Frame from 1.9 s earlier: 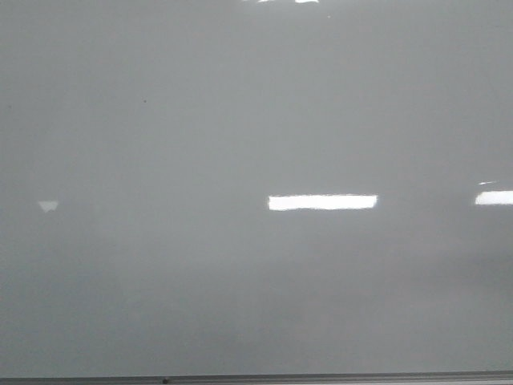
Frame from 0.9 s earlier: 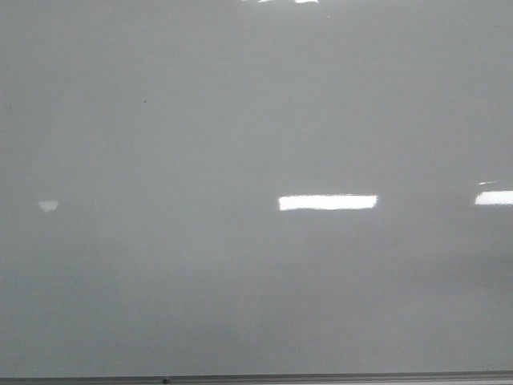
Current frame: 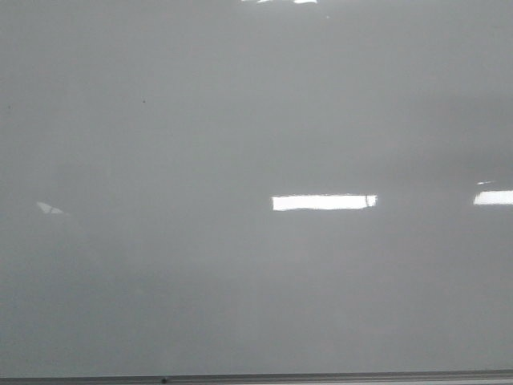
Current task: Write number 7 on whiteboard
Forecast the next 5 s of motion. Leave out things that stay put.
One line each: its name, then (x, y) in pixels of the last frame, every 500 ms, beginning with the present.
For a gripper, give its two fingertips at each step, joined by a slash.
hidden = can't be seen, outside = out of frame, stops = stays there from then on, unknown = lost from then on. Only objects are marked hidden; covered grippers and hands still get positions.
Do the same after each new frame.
whiteboard marker with red attachment: hidden hidden hidden hidden hidden hidden hidden (164, 83) (166, 81) (171, 79) (179, 76)
right gripper: outside outside outside outside outside outside outside (405, 92)/(370, 64) (224, 79)/(191, 56) (198, 61)/(172, 42) (204, 57)/(185, 40)

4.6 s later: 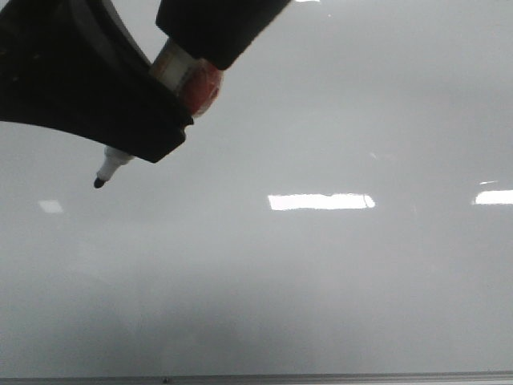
whiteboard marker with red attachment: (172, 79) (180, 76) (188, 73) (196, 70) (261, 68) (271, 164) (195, 177) (98, 159) (30, 134) (14, 100) hidden
left gripper: (169, 149)/(185, 120) outside outside outside outside outside outside outside (39, 225)/(52, 184) outside outside
right gripper: (202, 57)/(178, 38) (205, 56)/(186, 40) (207, 56)/(195, 42) (210, 55)/(204, 44) (277, 55)/(271, 44) (286, 152)/(279, 139) (219, 162)/(203, 145) (134, 139)/(107, 117) (146, 106)/(116, 83) (326, 54)/(305, 37) outside

